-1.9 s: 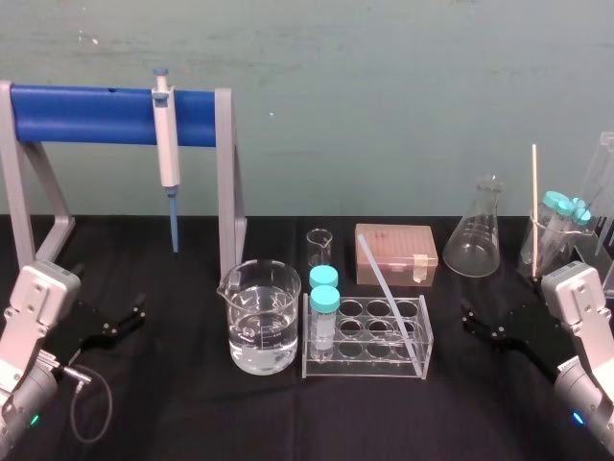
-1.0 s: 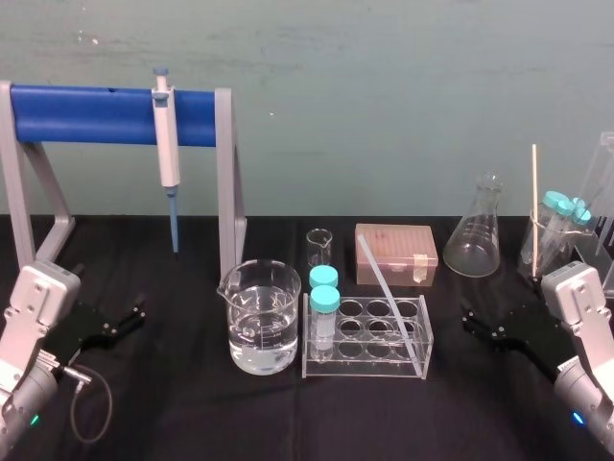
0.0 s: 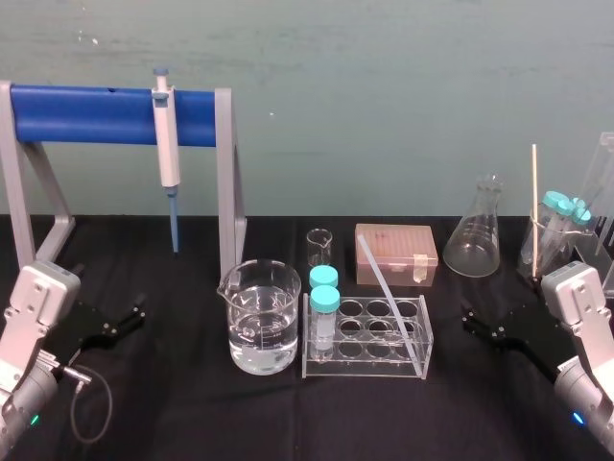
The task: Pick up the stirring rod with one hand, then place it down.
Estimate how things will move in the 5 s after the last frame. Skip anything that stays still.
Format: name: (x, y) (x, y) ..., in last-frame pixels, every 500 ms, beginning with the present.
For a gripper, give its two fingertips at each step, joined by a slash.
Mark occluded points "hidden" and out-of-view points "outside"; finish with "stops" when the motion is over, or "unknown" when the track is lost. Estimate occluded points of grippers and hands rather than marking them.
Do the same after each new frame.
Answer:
robot's right gripper: (460, 297)/(513, 270) (460, 297)/(513, 270) (443, 288)/(494, 258) (398, 284)/(444, 248) (372, 278)/(412, 242) (362, 269)/(398, 237) (350, 270)/(380, 241) (346, 273)/(375, 244) (346, 272)/(375, 244) (351, 266)/(368, 249) (362, 260)/(365, 257)

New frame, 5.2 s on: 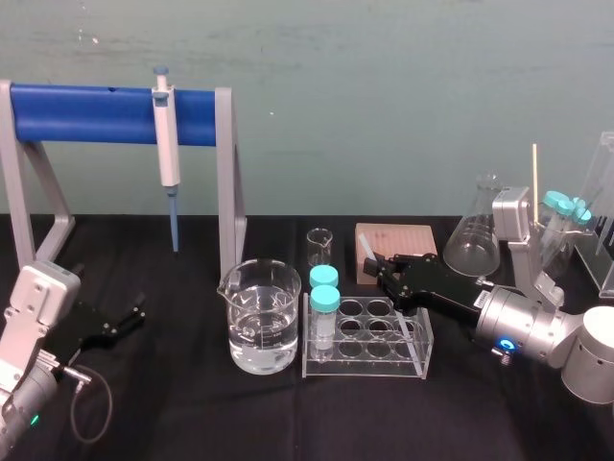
translucent white stirring rod: (390, 304) (397, 271) (403, 237) (418, 209) (448, 220) (456, 232) stops
robot's right gripper: (362, 260)/(365, 257) (363, 254)/(366, 251) (368, 213)/(371, 209) (404, 162)/(408, 158) (441, 172)/(446, 169) (449, 186)/(453, 184) stops

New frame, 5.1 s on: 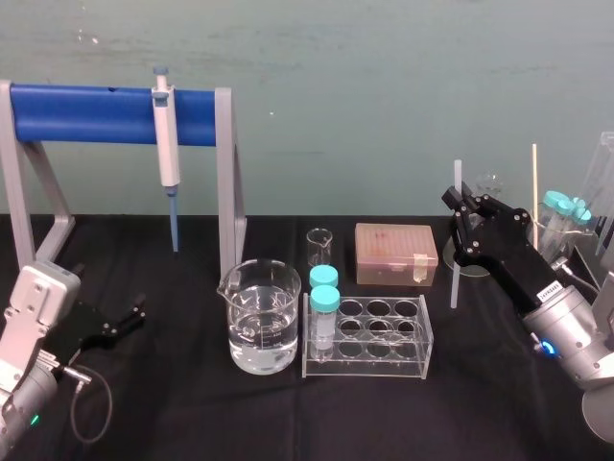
translucent white stirring rod: (456, 234) (456, 234) (456, 234) (449, 238) (436, 245) (423, 254) (419, 257) (414, 258) (407, 265) (402, 279) (396, 293)
robot's right gripper: (447, 186)/(452, 183) (447, 186)/(452, 183) (447, 186)/(452, 183) (444, 188)/(449, 185) (428, 196)/(432, 193) (413, 207)/(416, 204) (410, 210)/(414, 208) (405, 209)/(408, 206) (396, 217)/(400, 215) (391, 231)/(394, 228) (378, 250)/(381, 247)

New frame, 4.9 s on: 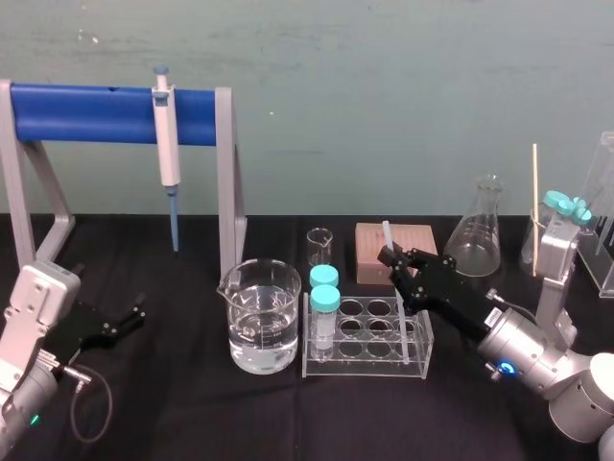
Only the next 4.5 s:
translucent white stirring rod: (396, 292) (396, 296) (396, 301) (393, 304) stops
robot's right gripper: (380, 247)/(383, 245) (375, 256)/(378, 254) (375, 256)/(378, 253) (368, 258)/(380, 247) (360, 264)/(387, 240) (358, 267)/(389, 239) (379, 214)/(419, 185) (453, 217)/(503, 209) (457, 254)/(506, 249) (458, 254)/(507, 248)

